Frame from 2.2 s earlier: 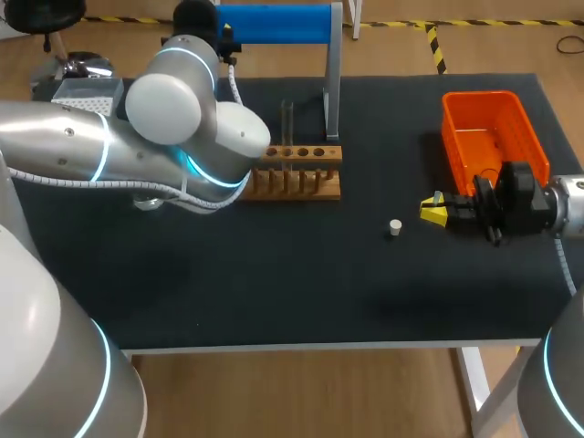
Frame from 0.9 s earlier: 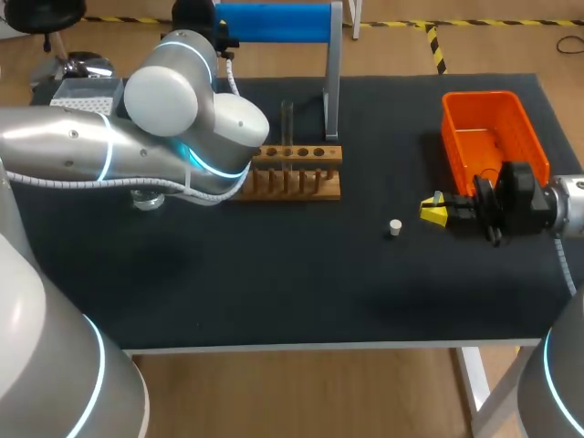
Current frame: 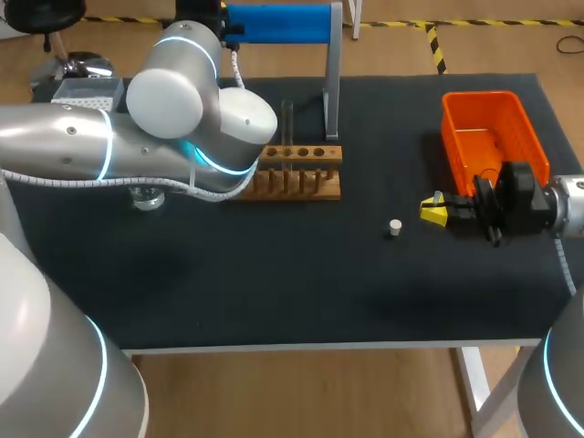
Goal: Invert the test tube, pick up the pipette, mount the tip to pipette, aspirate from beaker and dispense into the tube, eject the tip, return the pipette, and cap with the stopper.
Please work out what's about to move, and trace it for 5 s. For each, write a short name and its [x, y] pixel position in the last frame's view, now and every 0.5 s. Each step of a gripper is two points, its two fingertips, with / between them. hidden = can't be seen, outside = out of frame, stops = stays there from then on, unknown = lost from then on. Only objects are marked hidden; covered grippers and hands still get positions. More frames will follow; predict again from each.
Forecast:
white and blue pipette: hidden hidden hidden hidden [253, 68] [256, 66] [286, 70] [312, 77] [327, 76] [339, 68] [347, 63]
robot's left gripper: [207, 4]/[219, 5] outside [218, 0]/[231, 3] [238, 26]/[250, 31] [260, 43]/[271, 50] [258, 45]/[268, 52] [297, 42]/[305, 53] [327, 56]/[332, 69] [338, 49]/[343, 62] [356, 44]/[362, 56] [363, 38]/[369, 51]

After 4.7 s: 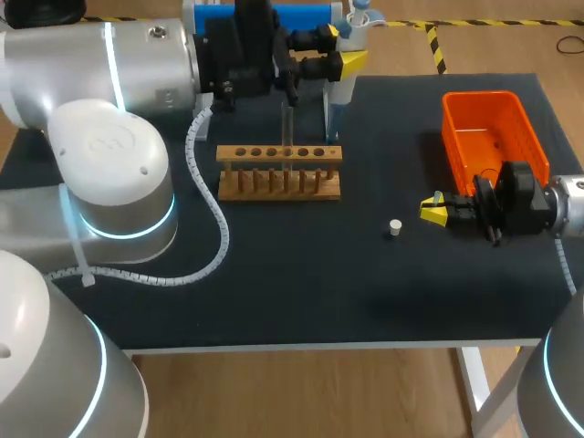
translucent blue pipette tip: [435, 202] [435, 202] [435, 202] [430, 202] [398, 193] [370, 183] [356, 180] [350, 181] [346, 182] [343, 181] [338, 177]
robot's right gripper: [418, 212]/[417, 209] [418, 212]/[417, 209] [418, 212]/[417, 209] [413, 211]/[413, 209] [382, 202]/[382, 200] [350, 193]/[349, 190] [334, 188]/[334, 185] [332, 191]/[331, 188] [330, 192]/[330, 189] [328, 190]/[328, 188] [321, 186]/[321, 183]

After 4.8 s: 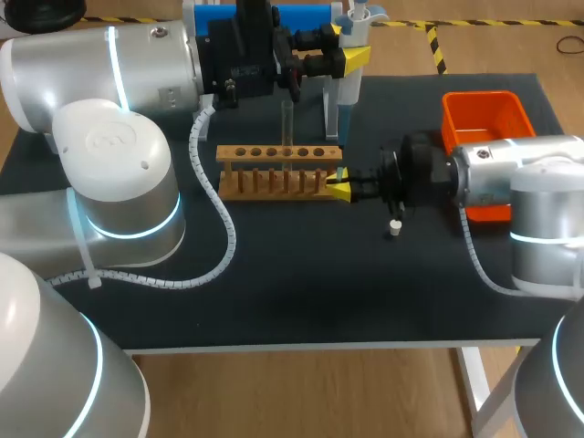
translucent blue pipette tip: [339, 178] [338, 175] [337, 172] [336, 169] [337, 165] [337, 161] stops
robot's right gripper: [322, 188]/[322, 185] [320, 181]/[319, 179] [319, 179]/[318, 176] [320, 178]/[320, 175] [321, 173]/[320, 171] [320, 169]/[320, 166] stops

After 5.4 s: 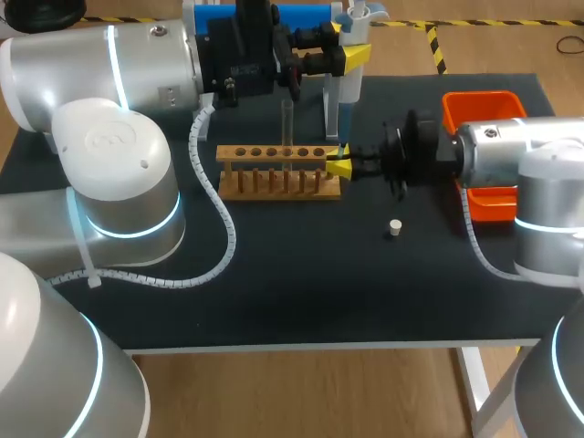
robot's right gripper: [322, 164]/[322, 161] [325, 164]/[325, 161] [327, 164]/[326, 161] [327, 164]/[326, 161] [325, 164]/[325, 161] [325, 156]/[324, 154] [324, 148]/[323, 146] [329, 169]/[325, 146] [368, 212]/[359, 169] [403, 235]/[392, 190] [403, 235]/[393, 191]

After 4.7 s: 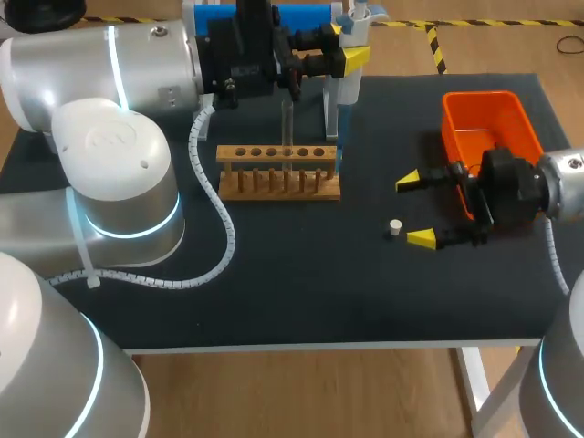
white and blue pipette: [351, 63] [337, 61] [259, 49] [178, 47] [124, 61] [114, 66] stops
translucent blue pipette tip: [339, 159] [323, 155] [255, 142] [185, 138] [142, 147] [134, 149] stops
robot's left gripper: [364, 37]/[369, 48] [349, 35]/[355, 46] [268, 21]/[276, 32] [177, 19]/[185, 28] [119, 38]/[127, 47] [113, 43]/[121, 51] stops
robot's right gripper: [403, 235]/[393, 191] [403, 235]/[393, 191] [404, 235]/[393, 191] [404, 235]/[393, 191] [404, 236]/[393, 191] [404, 236]/[393, 191] [404, 236]/[393, 191] [403, 235]/[393, 191] [351, 237]/[346, 192] [291, 233]/[292, 189] [246, 231]/[255, 186]

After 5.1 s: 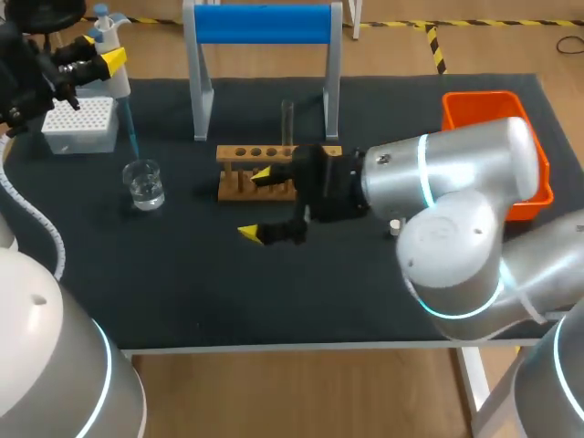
white and blue pipette: [115, 65] [115, 65] [115, 65] [115, 65] [115, 65] [115, 65] [119, 78] [120, 84] [121, 90] [123, 96] [125, 101]
translucent blue pipette tip: [135, 148] [135, 148] [135, 148] [135, 148] [135, 148] [135, 149] [138, 161] [140, 164] [142, 168] [143, 172] [145, 176]
robot's left gripper: [115, 40]/[123, 49] [115, 41]/[123, 49] [115, 41]/[123, 49] [115, 41]/[123, 49] [115, 41]/[123, 49] [115, 41]/[122, 50] [119, 56]/[127, 64] [121, 63]/[128, 70] [119, 67]/[127, 74] [122, 75]/[130, 82] [123, 79]/[131, 86]
robot's right gripper: [239, 230]/[249, 186] [210, 224]/[225, 182] [192, 223]/[209, 183] [187, 224]/[205, 184] stops

